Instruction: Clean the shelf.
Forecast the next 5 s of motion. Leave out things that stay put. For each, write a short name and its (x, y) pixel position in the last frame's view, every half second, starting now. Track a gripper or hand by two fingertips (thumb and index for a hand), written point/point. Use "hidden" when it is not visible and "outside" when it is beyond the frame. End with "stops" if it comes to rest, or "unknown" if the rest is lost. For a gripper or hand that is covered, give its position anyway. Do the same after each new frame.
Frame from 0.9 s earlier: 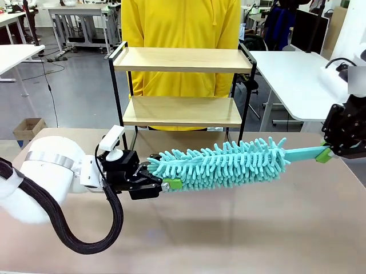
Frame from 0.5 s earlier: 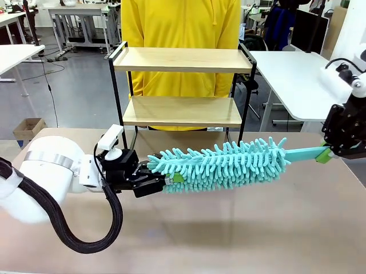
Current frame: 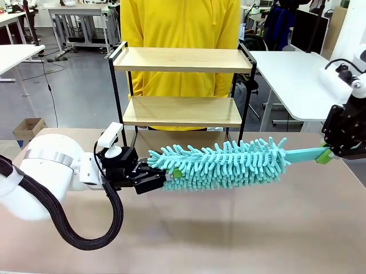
turquoise microfiber duster: (241, 163) (244, 166) (246, 168) (243, 156) (213, 98) (122, 56) (31, 14) (15, 23) (24, 62) (30, 85) (31, 86)
robot's left gripper: (183, 173)/(184, 168) (183, 173)/(184, 169) (183, 174)/(184, 169) (182, 170)/(183, 166) (160, 97)/(161, 93) outside outside outside outside (18, 94)/(14, 94) (15, 96)/(11, 96)
robot's right gripper: (311, 150)/(320, 167) (325, 136)/(335, 154) outside outside stops

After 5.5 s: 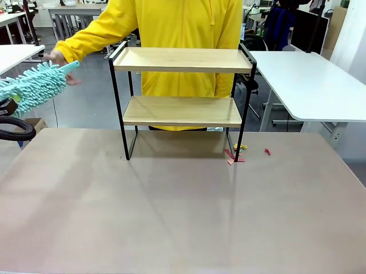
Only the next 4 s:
turquoise microfiber duster: (31, 87) (35, 87) (38, 88) (41, 90) (44, 90) (53, 88) (47, 90) (124, 94) hidden
human hand: (44, 58)/(64, 82) (60, 65)/(70, 79) (64, 68)/(72, 79) (68, 70)/(75, 80) (72, 70)/(79, 81) (82, 70)/(89, 82) (77, 74)/(81, 81) (120, 88)/(123, 91) outside
robot's left gripper: (15, 95)/(11, 95) (16, 95)/(12, 95) (20, 94)/(9, 94) (11, 80)/outside outside outside outside stops

